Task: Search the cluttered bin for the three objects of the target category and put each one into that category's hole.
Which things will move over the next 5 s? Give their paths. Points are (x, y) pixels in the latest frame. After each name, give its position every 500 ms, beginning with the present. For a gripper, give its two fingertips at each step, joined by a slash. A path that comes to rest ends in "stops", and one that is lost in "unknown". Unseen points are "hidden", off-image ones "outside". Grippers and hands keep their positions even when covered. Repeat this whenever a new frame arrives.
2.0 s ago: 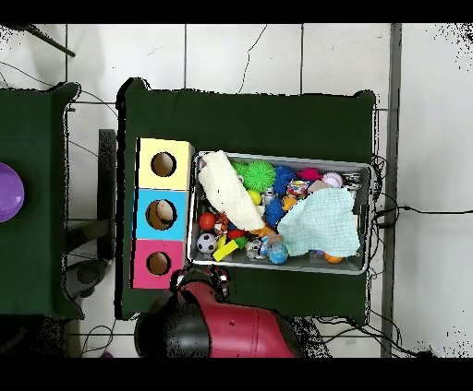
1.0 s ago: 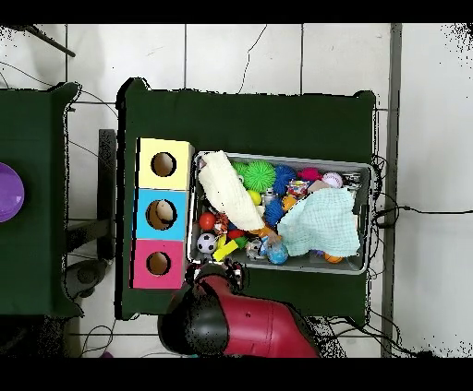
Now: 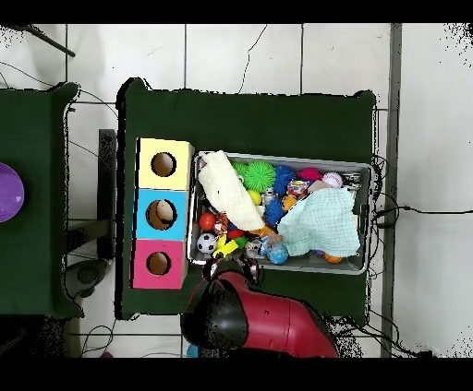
gripper: (229, 253)/(246, 253) (232, 255)/(248, 254) (230, 262)/(245, 260) (240, 272)/(255, 270) (251, 277)/(266, 276) (247, 279)/(261, 277) (251, 277)/(266, 277) (263, 277)/(278, 278) (263, 279)/(278, 281) (256, 284)/(270, 286) (253, 287)/(267, 289)

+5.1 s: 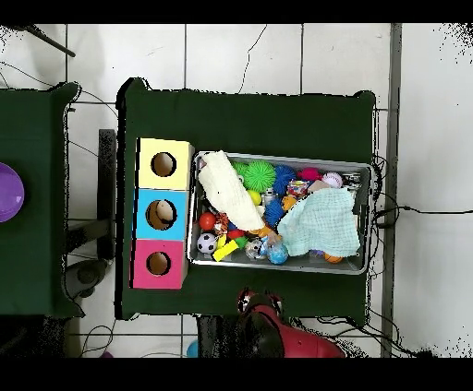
gripper: (253, 288)/(267, 289) (257, 290)/(271, 293) (256, 293)/(270, 295) (253, 292)/(267, 294) (251, 292)/(265, 293) (252, 286)/(266, 288) (255, 283)/(268, 285) (262, 274)/(276, 276) (263, 269)/(276, 270) stops

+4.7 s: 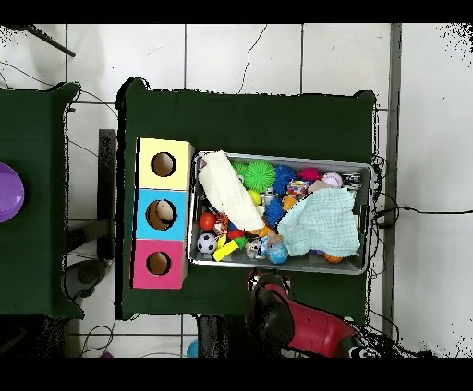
gripper: (263, 268)/(276, 270) (263, 268)/(277, 270) (263, 269)/(277, 270) (260, 270)/(273, 270) (265, 272)/(279, 273) (276, 271)/(292, 273) (275, 267)/(291, 269) (270, 258)/(286, 260) (269, 256)/(285, 257) (266, 248)/(281, 250) (265, 232)/(280, 233)

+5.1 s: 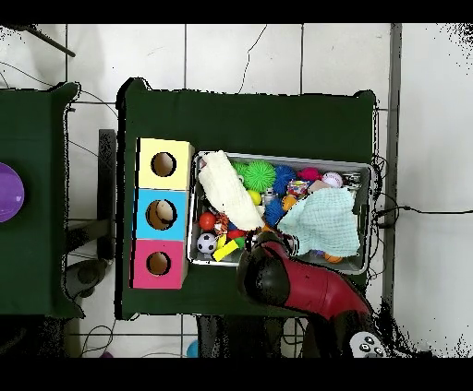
gripper: (266, 228)/(281, 229) (268, 220)/(283, 221) (265, 218)/(280, 220) (257, 223)/(272, 224) (258, 225)/(273, 226) (256, 234)/(271, 235) (257, 242)/(271, 243) (257, 253)/(271, 253) (257, 259)/(271, 258) stops

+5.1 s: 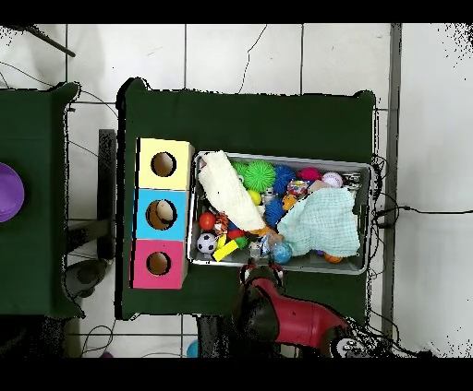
gripper: (258, 259)/(272, 259) (262, 262)/(277, 263) (263, 259)/(278, 260) (257, 261)/(272, 261) (253, 263)/(268, 263) (255, 265)/(269, 265) (258, 266)/(272, 267) (255, 268)/(270, 268) (252, 266)/(266, 267) stops

